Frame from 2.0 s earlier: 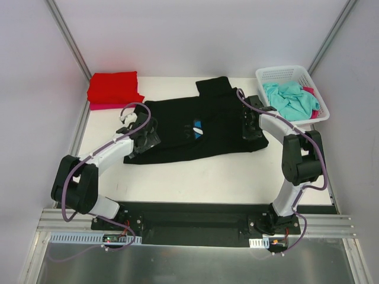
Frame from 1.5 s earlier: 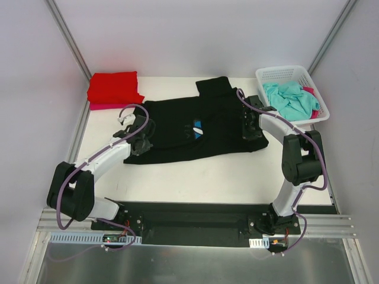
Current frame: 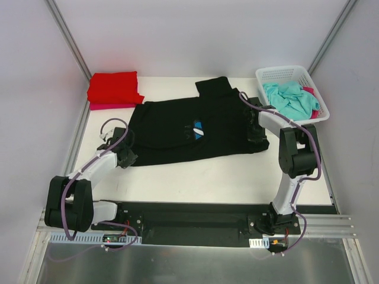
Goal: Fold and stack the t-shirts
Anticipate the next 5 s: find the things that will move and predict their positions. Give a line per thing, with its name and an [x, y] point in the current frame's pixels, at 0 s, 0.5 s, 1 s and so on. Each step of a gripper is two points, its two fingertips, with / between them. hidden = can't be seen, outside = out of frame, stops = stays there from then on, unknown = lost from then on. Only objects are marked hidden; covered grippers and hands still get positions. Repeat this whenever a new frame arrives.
robot's left gripper: [131, 162]/[132, 161] [136, 135]/[146, 130] [127, 142]/[140, 136] [124, 143]/[134, 136] [129, 140]/[129, 140] [126, 144]/[127, 143] [115, 144]/[132, 132] [127, 149]/[140, 140] [131, 152]/[132, 151] [128, 140]/[129, 139] [131, 136]/[132, 135]
robot's right gripper: [256, 143]/[256, 143] [252, 135]/[254, 135] [252, 137]/[253, 137] [251, 138]/[252, 138] [250, 138]/[250, 138] [249, 138]/[250, 138] [247, 138]/[248, 138] stops

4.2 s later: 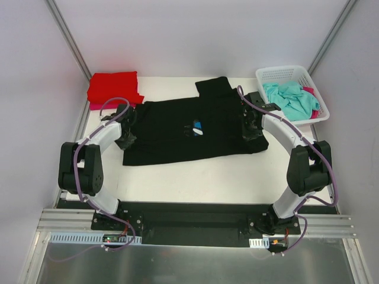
black t-shirt: [197, 126] [197, 125] [197, 125] [197, 125] [197, 125] [197, 125] [197, 126] [196, 128] [194, 130] [195, 131] [198, 137]
robot's left gripper: [127, 148]/[128, 147] [131, 137]/[132, 136] [128, 138]/[136, 133] [133, 159]/[149, 151] [133, 164]/[148, 157] [128, 151]/[140, 144] [127, 162]/[139, 155] [125, 167]/[137, 159] [122, 169]/[135, 162] [122, 170]/[134, 162] [121, 174]/[134, 165]
robot's right gripper: [246, 139]/[247, 139] [247, 139]/[247, 139] [244, 138]/[245, 138] [243, 144]/[243, 144] [249, 146]/[250, 146] [252, 144]/[252, 144] [254, 143]/[254, 143] [254, 142]/[254, 142] [250, 149]/[250, 149] [257, 150]/[257, 150] [261, 164]/[261, 164]

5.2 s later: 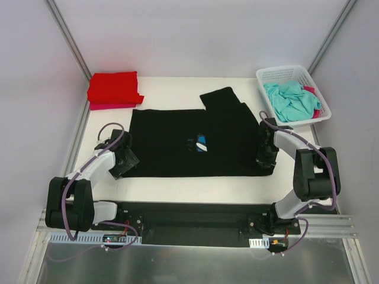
robot's left gripper: [121, 176]/[134, 167] [123, 180]/[135, 170] [123, 183]/[136, 173] [132, 145]/[147, 137] [145, 132]/[160, 126] [149, 129]/[163, 124] [149, 135]/[163, 130] [151, 135]/[165, 130] [147, 124]/[163, 119] [147, 131]/[163, 128] [147, 134]/[163, 131]
robot's right gripper: [261, 169]/[261, 169] [258, 177]/[258, 177] [261, 178]/[261, 178] [253, 146]/[253, 146] [244, 128]/[244, 128] [246, 129]/[246, 129] [242, 131]/[242, 131] [239, 133]/[244, 135] [235, 111]/[249, 113] [235, 127]/[250, 127] [235, 133]/[250, 133]

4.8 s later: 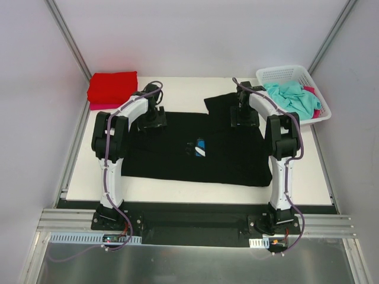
black t-shirt: [198, 144] [198, 148] [197, 160] [197, 166] stops
robot's left gripper: [147, 133]/[163, 131] [145, 138]/[161, 134] [140, 150]/[157, 146] [138, 156]/[155, 152] [139, 153]/[156, 148] [141, 139]/[158, 134] [142, 128]/[160, 122] stops
robot's right gripper: [235, 133]/[250, 133] [235, 136]/[250, 137] [235, 146]/[250, 146] [235, 151]/[250, 151] [233, 144]/[248, 144] [232, 129]/[247, 129] [236, 107]/[246, 109] [231, 110]/[240, 113] [227, 105]/[236, 107] [232, 104]/[241, 106] [230, 106]/[238, 109]

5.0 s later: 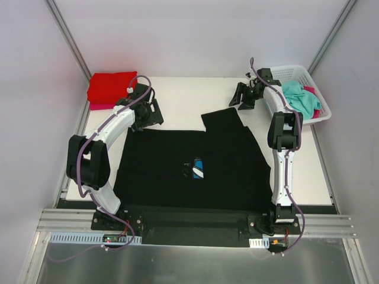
robot's left gripper: [143, 129]/[160, 123] [143, 129]/[160, 123] [137, 130]/[151, 122] [130, 124]/[139, 116] [129, 131]/[139, 122] [126, 128]/[137, 121] [128, 132]/[134, 129] [127, 133]/[135, 129] [128, 131]/[136, 126] [131, 131]/[134, 129] [132, 132]/[132, 132]
robot's right gripper: [230, 106]/[238, 109] [226, 107]/[232, 110] [231, 111]/[231, 111] [236, 102]/[236, 102] [236, 105]/[236, 105] [236, 106]/[236, 106] [237, 106]/[237, 106] [237, 106]/[237, 106] [237, 106]/[237, 106] stops

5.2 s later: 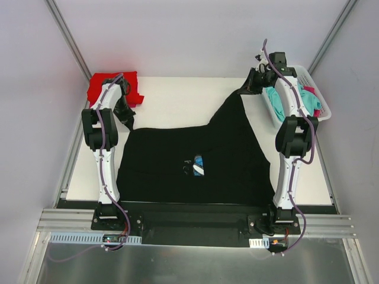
black t-shirt: [198, 160] [198, 157] [199, 152] [199, 144] [199, 136] [199, 133] [199, 135] [198, 139] [198, 142] [197, 147] [197, 149]
robot's left gripper: [131, 130]/[132, 130] [129, 124]/[129, 124] [128, 121]/[128, 120] [128, 112]/[128, 111] [129, 107]/[130, 106] [129, 106]/[130, 105] [127, 106]/[127, 106] [127, 114]/[127, 113] [125, 116]/[126, 115] [126, 123]/[127, 123] [126, 128]/[127, 128]
robot's right gripper: [239, 93]/[239, 93] [239, 93]/[239, 93] [241, 87]/[241, 87] [244, 82]/[244, 82] [245, 72]/[245, 72] [245, 74]/[245, 74] [247, 78]/[247, 78] [248, 91]/[248, 91] [251, 99]/[251, 99] [252, 117]/[252, 117] [254, 132]/[254, 132]

